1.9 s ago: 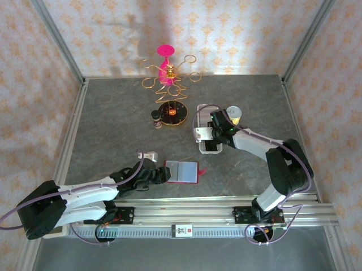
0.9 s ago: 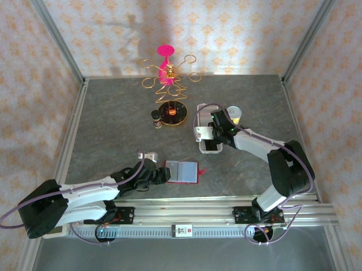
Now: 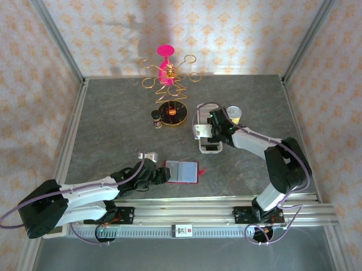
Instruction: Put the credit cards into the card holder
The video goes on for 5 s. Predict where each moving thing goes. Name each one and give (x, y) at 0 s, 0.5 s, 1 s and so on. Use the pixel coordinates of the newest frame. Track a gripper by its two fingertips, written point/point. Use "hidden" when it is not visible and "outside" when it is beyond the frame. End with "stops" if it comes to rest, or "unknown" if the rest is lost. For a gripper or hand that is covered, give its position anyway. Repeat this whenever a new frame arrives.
pale patterned credit card: hidden hidden hidden hidden hidden hidden (204, 135) (198, 151) (194, 158) (192, 159) (190, 160)
pale patterned credit card: hidden hidden hidden hidden hidden hidden hidden (199, 151) (194, 158) (192, 159) (190, 160)
robot's left gripper: (159, 173)/(169, 172) (159, 173)/(169, 172) (159, 172)/(169, 171) (159, 172)/(169, 171) (159, 173)/(169, 172) (158, 172)/(169, 172) (158, 170)/(170, 170) (160, 168)/(171, 168) (161, 170)/(171, 170) (161, 170)/(170, 170) (162, 161)/(174, 160)
robot's right gripper: (210, 134)/(210, 123) (207, 132)/(206, 121) (207, 127)/(206, 122) (207, 127)/(207, 124) (208, 125)/(208, 124) (207, 128)/(207, 128) (207, 123)/(208, 122) (199, 149)/(200, 149) (197, 155)/(197, 155) (194, 160)/(194, 160) (193, 159)/(193, 159)

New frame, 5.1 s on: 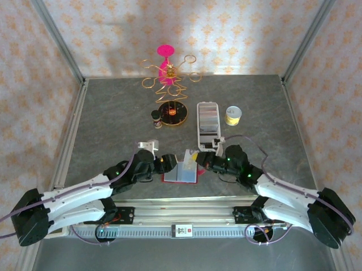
pale patterned credit card: (190, 160) (186, 156) (182, 153) (181, 152) (181, 153) (180, 153) (179, 154) stops
pale patterned credit card: (190, 160) (186, 156) (183, 153) (181, 152) (181, 153) (182, 153) (182, 154) stops
robot's left gripper: (164, 160)/(175, 158) (179, 155)/(182, 151) (183, 154)/(184, 151) (183, 153)/(183, 152) (183, 153)/(183, 153) stops
robot's right gripper: (193, 157)/(193, 157) (189, 154)/(189, 154) (185, 150)/(185, 150) (183, 149)/(185, 150) (182, 147)/(185, 149) (181, 146)/(183, 147) (180, 148)/(182, 149) (181, 148)/(184, 149) (183, 148)/(186, 148) (185, 148)/(187, 148) (187, 148)/(188, 148)

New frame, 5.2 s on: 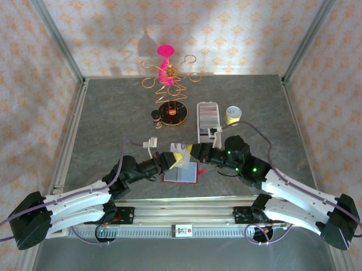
pale patterned credit card: (177, 155) (176, 155) (172, 154) (168, 154) (166, 155) (166, 155) (167, 155) (168, 155) (169, 153) (169, 153) (184, 167)
pale patterned credit card: (184, 156) (186, 155) (192, 149) hidden hidden hidden hidden hidden hidden hidden hidden
robot's left gripper: (181, 155)/(181, 155) (180, 156)/(181, 155) (177, 155)/(177, 154) (170, 154)/(170, 154) (169, 156)/(169, 156) (168, 156)/(168, 156) (168, 157)/(168, 157) (172, 155)/(172, 155) (172, 154)/(172, 154) (173, 153)/(173, 153) (162, 163)/(167, 160)
robot's right gripper: (188, 148)/(189, 148) (189, 148)/(190, 148) (195, 147)/(195, 147) (202, 134)/(202, 134) (209, 135)/(209, 135) (205, 134)/(205, 132) (196, 134)/(203, 122) (178, 145)/(184, 145) (174, 145)/(175, 145) (174, 146)/(174, 146) (188, 160)/(188, 160)

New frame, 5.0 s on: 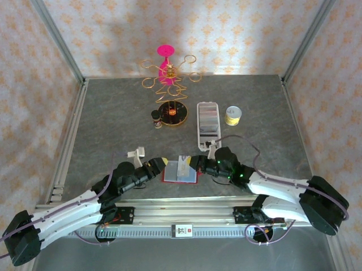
pale patterned credit card: (184, 167) (184, 169) (182, 168) (182, 169) (181, 171) (179, 172) (176, 172) (171, 172) stops
robot's left gripper: (162, 163)/(167, 160) (156, 170)/(163, 167) (158, 172)/(164, 170) (159, 173)/(165, 171) (161, 173)/(166, 171) (161, 173)/(166, 171) (162, 172)/(167, 171) (163, 172)/(167, 170) (164, 174)/(167, 172) (167, 170)/(167, 170) (165, 170)/(165, 170)
robot's right gripper: (188, 160)/(188, 160) (188, 163)/(188, 163) (186, 162)/(186, 162) (188, 164)/(188, 164) (186, 166)/(186, 166) (183, 167)/(183, 167) (180, 167)/(180, 167) (176, 166)/(176, 167) (177, 168)/(177, 168) (178, 163)/(183, 165) (191, 161)/(200, 163)

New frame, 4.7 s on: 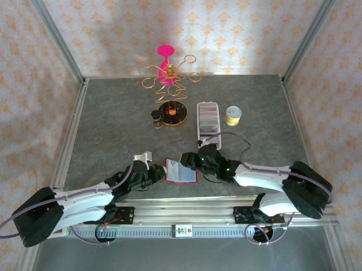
robot's left gripper: (166, 169)/(166, 169) (164, 171)/(164, 171) (164, 171)/(164, 171) (164, 171)/(164, 171) (164, 171)/(164, 171) (165, 169)/(167, 168) (190, 169)/(193, 169) (185, 175)/(185, 175) (182, 177)/(182, 177) stops
robot's right gripper: (182, 158)/(189, 160) (193, 165)/(203, 166) (197, 168)/(201, 168) (200, 167)/(203, 167) (200, 166)/(202, 166) (202, 168)/(202, 168) (203, 171)/(203, 171) (202, 170)/(202, 171) (198, 169)/(198, 169) (189, 170)/(189, 170) (184, 171)/(184, 171)

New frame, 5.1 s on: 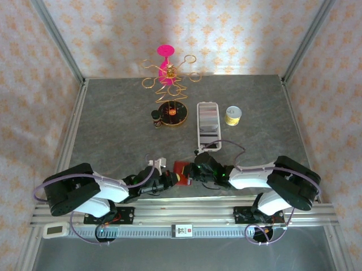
robot's left gripper: (179, 177)/(179, 177) (178, 178)/(178, 178) (179, 178)/(179, 178) (175, 177)/(175, 177) (165, 166)/(165, 166) (138, 151)/(151, 143) (105, 129)/(123, 118) (92, 137)/(112, 127) (94, 128)/(114, 121) (98, 129)/(118, 123) (98, 129)/(118, 122)
robot's right gripper: (184, 170)/(184, 170) (182, 169)/(183, 170) (181, 169)/(181, 169) (180, 170)/(180, 170) (179, 171)/(179, 171) (171, 163)/(182, 163) (220, 128)/(240, 130) (245, 131)/(267, 135) (241, 131)/(262, 133) (241, 126)/(260, 128) (245, 122)/(264, 126)

